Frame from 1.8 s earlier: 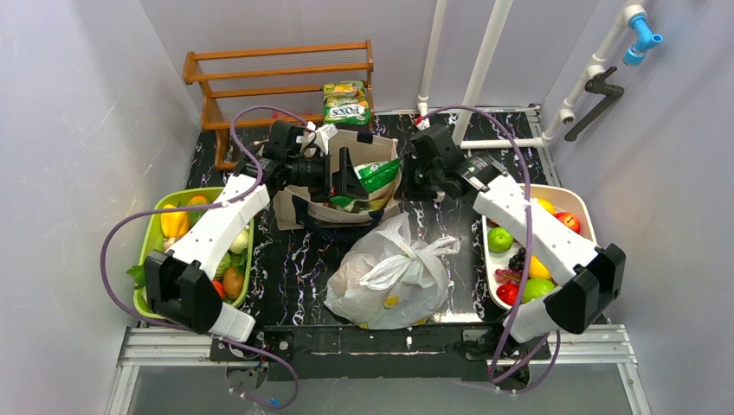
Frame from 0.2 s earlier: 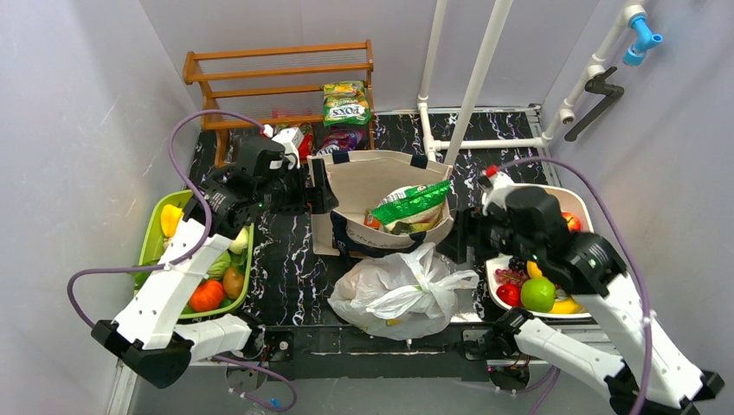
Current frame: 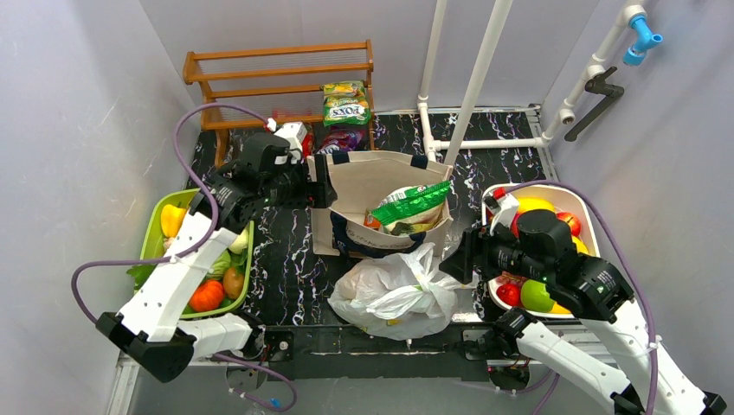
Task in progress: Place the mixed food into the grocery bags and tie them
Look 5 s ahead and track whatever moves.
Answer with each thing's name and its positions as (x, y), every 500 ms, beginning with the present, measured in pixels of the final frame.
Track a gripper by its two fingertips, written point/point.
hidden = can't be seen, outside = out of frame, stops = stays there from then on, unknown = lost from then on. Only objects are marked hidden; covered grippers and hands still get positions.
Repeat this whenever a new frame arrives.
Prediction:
white plastic bag: (395, 295) (392, 295) (389, 296) (388, 297) (388, 299) (388, 299) (376, 270) (352, 217) (340, 187) (341, 187) (341, 206)
beige canvas tote bag: (380, 204) (380, 204) (378, 204) (376, 206) (374, 207) (372, 209) (370, 212) stops
robot's left gripper: (303, 195)/(336, 195) (311, 185)/(330, 187) (313, 192)/(315, 192) (311, 198)/(313, 198) (310, 200)/(312, 200) (308, 205)/(310, 205) (307, 208)/(309, 208) (309, 212)/(311, 212) (312, 216)/(313, 215) stops
robot's right gripper: (440, 264)/(462, 256) (435, 284)/(456, 270) (423, 298)/(442, 276) (415, 301)/(432, 275) (417, 297)/(418, 296) (409, 283)/(409, 283) (397, 262)/(397, 262) (371, 196)/(371, 196) (342, 126)/(342, 126) (344, 123)/(344, 123) (348, 140)/(348, 140)

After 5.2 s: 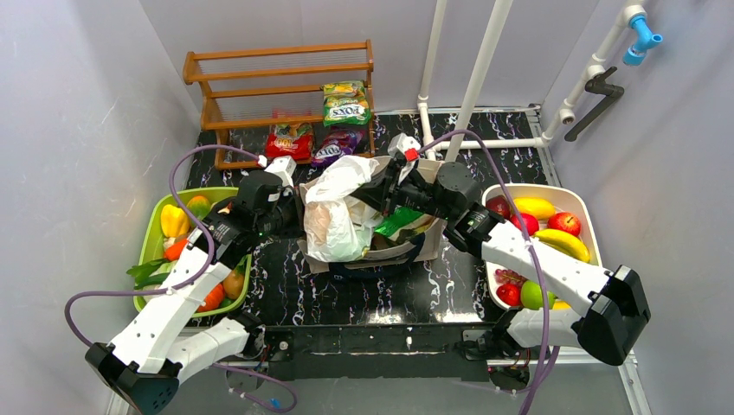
robot's left gripper: (313, 223)/(315, 223) (313, 226)/(315, 225) (314, 226)/(315, 226) (314, 226)/(315, 226) (314, 227)/(315, 226) (313, 227)/(315, 227) (313, 228)/(315, 228) (313, 228)/(315, 227) (313, 227)/(315, 227) (301, 219)/(324, 216) (270, 195)/(308, 191)
robot's right gripper: (348, 188)/(348, 188) (349, 214)/(349, 214) (351, 210)/(358, 199) (350, 217)/(359, 203) (336, 233)/(342, 226) (328, 238)/(331, 234) (330, 236)/(333, 233) (328, 231)/(341, 218) (330, 217)/(352, 195) (374, 211)/(401, 189) (405, 203)/(435, 186)

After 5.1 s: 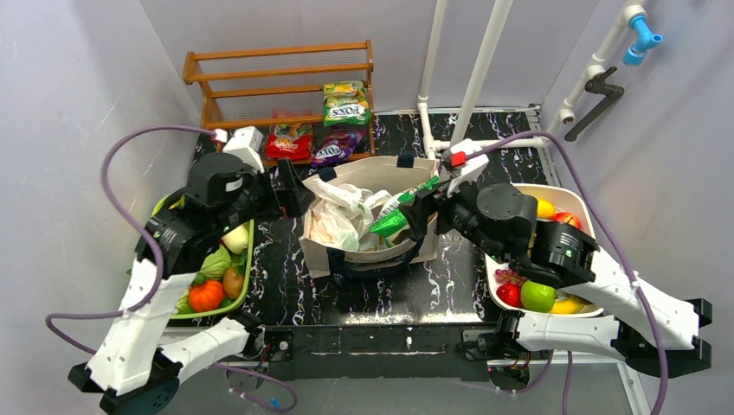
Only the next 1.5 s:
robot's left gripper: (277, 198)/(314, 194) (205, 205)/(246, 203) (206, 252)/(246, 247) (223, 257)/(261, 253)
robot's right gripper: (401, 203)/(431, 186) (424, 197)/(456, 186) (449, 228)/(479, 222) (453, 250)/(481, 244)

